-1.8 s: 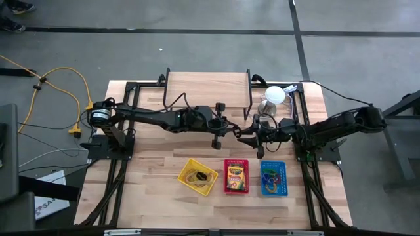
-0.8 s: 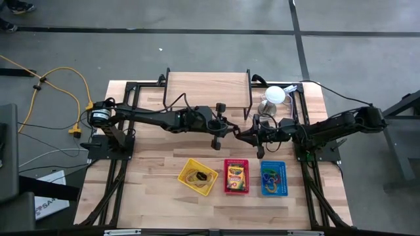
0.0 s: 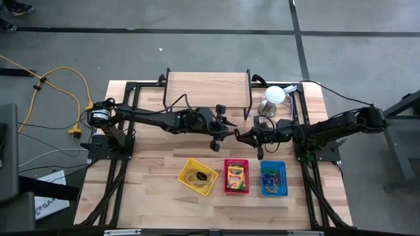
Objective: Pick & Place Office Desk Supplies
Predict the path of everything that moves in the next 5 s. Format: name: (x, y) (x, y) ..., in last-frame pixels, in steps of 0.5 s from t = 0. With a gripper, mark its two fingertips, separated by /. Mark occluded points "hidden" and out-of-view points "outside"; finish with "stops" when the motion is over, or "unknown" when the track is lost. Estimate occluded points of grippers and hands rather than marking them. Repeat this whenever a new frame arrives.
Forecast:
black hair tie: (237, 134) (251, 152) (264, 170) (268, 175) (271, 180) (273, 183) stops
robot's right gripper: (236, 139)/(236, 138) (250, 147)/(250, 147) (265, 170)/(265, 169) (271, 177)/(272, 177) (271, 178)/(272, 177) (270, 178)/(271, 176) (260, 158)/(260, 156) (263, 140)/(263, 138) (268, 134)/(268, 132) (263, 139)/(262, 137) (263, 146)/(262, 144)

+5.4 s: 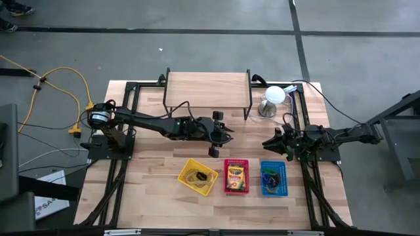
robot's left gripper: (234, 132)/(234, 138) (234, 132)/(233, 137) (230, 142)/(229, 148) (210, 159)/(208, 165) (198, 171)/(196, 177) (194, 182)/(192, 187) (194, 186)/(191, 192) (194, 186)/(192, 192) (200, 185)/(199, 191) (198, 168)/(200, 173) (188, 162)/(191, 167)

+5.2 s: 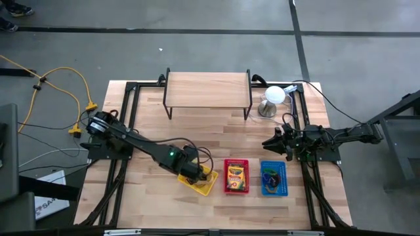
yellow basket with rubber bands: (198, 177) (198, 177) (198, 177) (198, 178) (197, 181) (191, 183) (182, 173) (172, 152) (173, 125) (177, 105) (177, 99)
robot's left gripper: (186, 162)/(189, 166) (182, 165)/(186, 169) (183, 168)/(187, 171) (186, 167)/(189, 171) (187, 168)/(188, 169) (186, 168)/(186, 168) (182, 159)/(182, 159) (174, 139)/(174, 139) (177, 110)/(177, 110) (182, 90)/(182, 90) (178, 78)/(178, 79)

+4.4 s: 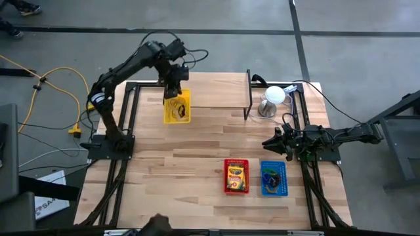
yellow basket with rubber bands: (177, 106) (177, 101) (177, 95) (179, 90) stops
robot's left gripper: (181, 94)/(181, 94) (178, 80)/(178, 80) (181, 76)/(181, 76) (184, 77)/(184, 78) (184, 76)/(184, 77) (184, 73)/(183, 76) (189, 71)/(188, 74) (190, 86)/(189, 89) (189, 109)/(189, 112) (186, 130)/(186, 133) (185, 146)/(185, 150)

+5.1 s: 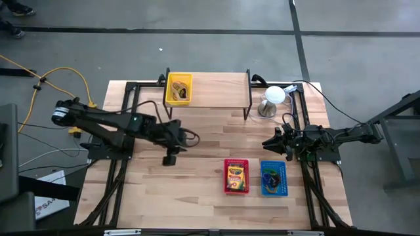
robot's right gripper: (263, 147)/(262, 144) (263, 147)/(262, 145) (263, 147)/(262, 144) (263, 147)/(262, 145) (262, 144)/(261, 142) (248, 152)/(247, 148) (238, 158)/(237, 154) (237, 177)/(237, 172) (237, 192)/(237, 187) (238, 195)/(238, 191) (237, 199)/(238, 194)

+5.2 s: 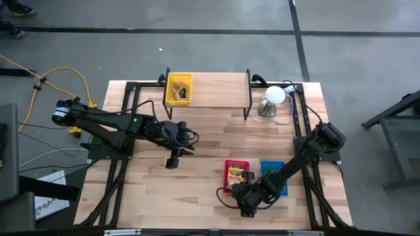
red basket with crayon box: (236, 178) (236, 177) (236, 176) (237, 173) (237, 160) (231, 135) (224, 110) (218, 90) (213, 88) (206, 89) (207, 90)
robot's right gripper: (238, 199)/(238, 194) (238, 197)/(238, 192) (237, 194)/(237, 194) (239, 190)/(239, 190) (240, 179)/(240, 179) (237, 155)/(237, 155) (229, 128)/(229, 128) (221, 106)/(221, 106) (217, 101)/(217, 101) (209, 104)/(209, 104) (209, 104)/(209, 104)

